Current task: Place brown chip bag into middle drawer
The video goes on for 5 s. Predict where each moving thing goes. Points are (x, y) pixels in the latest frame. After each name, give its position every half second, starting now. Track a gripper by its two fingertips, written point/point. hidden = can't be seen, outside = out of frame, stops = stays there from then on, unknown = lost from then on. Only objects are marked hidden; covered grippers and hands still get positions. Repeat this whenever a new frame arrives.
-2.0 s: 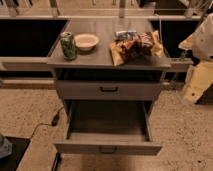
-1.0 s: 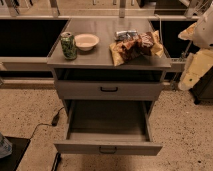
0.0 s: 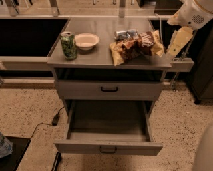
brown chip bag: (136, 47) (136, 47) (136, 47) (136, 47) (136, 47) (136, 48) (136, 48) (136, 48) (137, 47) (138, 46) (143, 40)
robot gripper with yellow fingers: (169, 57)/(168, 22) (158, 43)/(163, 7) (154, 38)/(162, 2) (147, 46)/(155, 15) (137, 54)/(144, 29) (134, 57)/(141, 35) (134, 56)/(140, 36) (134, 54)/(138, 41) (135, 53)/(139, 42) (137, 52)/(140, 42) (143, 46)/(146, 36)

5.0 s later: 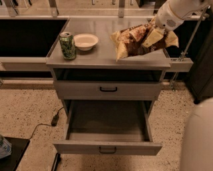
brown chip bag: (143, 40) (154, 31) (157, 31) (162, 49) (178, 75) (176, 90) (172, 98) (151, 113) (128, 127) (121, 126) (122, 125)
robot gripper with yellow fingers: (143, 46)/(146, 36) (154, 40)/(157, 30) (157, 41)/(159, 30) (162, 58)/(163, 47) (174, 85)/(176, 74) (172, 98)/(174, 88) (169, 105)/(171, 96) (150, 119)/(152, 111) (128, 132)/(130, 125) (120, 130)/(122, 124) (121, 130)/(123, 123)

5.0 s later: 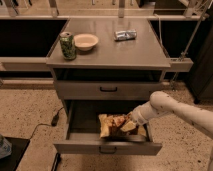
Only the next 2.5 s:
brown chip bag: (122, 125) (123, 122) stops
robot gripper with yellow fingers: (121, 130)/(123, 123) (121, 126)/(123, 120) (119, 124)/(121, 118) (120, 124)/(121, 118) (119, 124)/(121, 118) (119, 124)/(123, 113)

